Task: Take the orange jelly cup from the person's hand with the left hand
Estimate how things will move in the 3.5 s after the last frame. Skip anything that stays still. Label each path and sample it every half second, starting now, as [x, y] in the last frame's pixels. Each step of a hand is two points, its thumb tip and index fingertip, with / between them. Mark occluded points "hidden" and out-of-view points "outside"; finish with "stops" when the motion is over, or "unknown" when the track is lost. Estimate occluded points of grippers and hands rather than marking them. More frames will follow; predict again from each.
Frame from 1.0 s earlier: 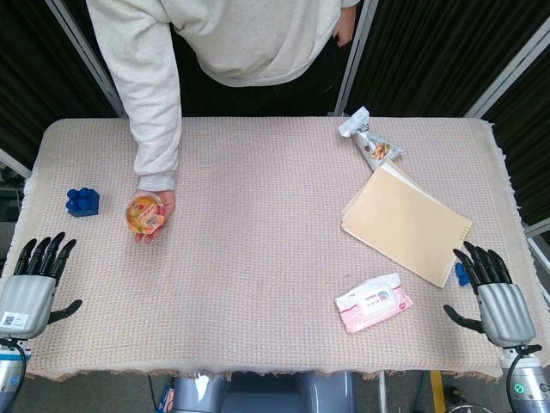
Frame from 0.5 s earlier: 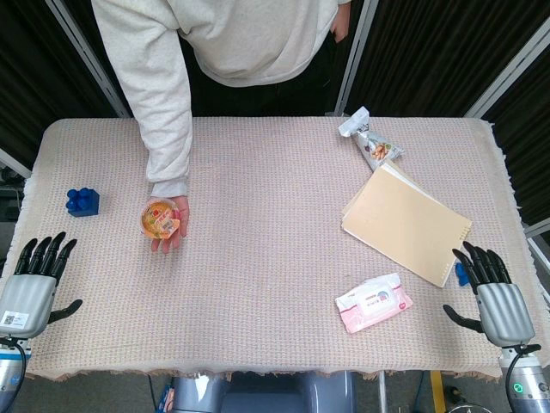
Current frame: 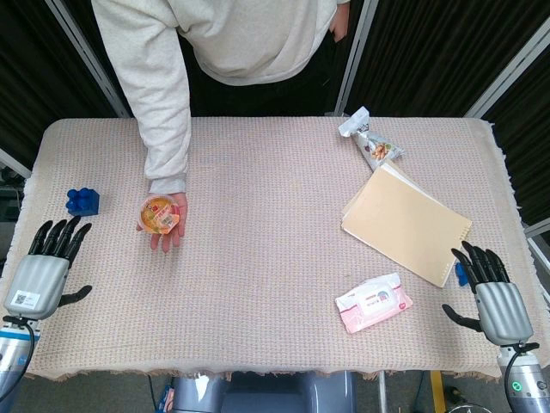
orange jelly cup: [160, 214] [161, 213] [165, 211] [171, 209] [168, 210] [133, 256] [132, 267] [156, 266]
left robot hand: [91, 287]/[90, 224] [115, 250]/[121, 186] [154, 236]/[161, 188] [173, 229]/[180, 187] [169, 233]/[179, 187] [133, 277]/[147, 231] [115, 289]/[129, 240] [116, 288]/[127, 231]
human hand on the left: [137, 229]/[153, 250] [137, 229]/[155, 250] [141, 227]/[158, 249] [146, 226]/[166, 249] [145, 228]/[168, 252] [143, 228]/[169, 252] [141, 226]/[168, 248] [141, 225]/[168, 247]

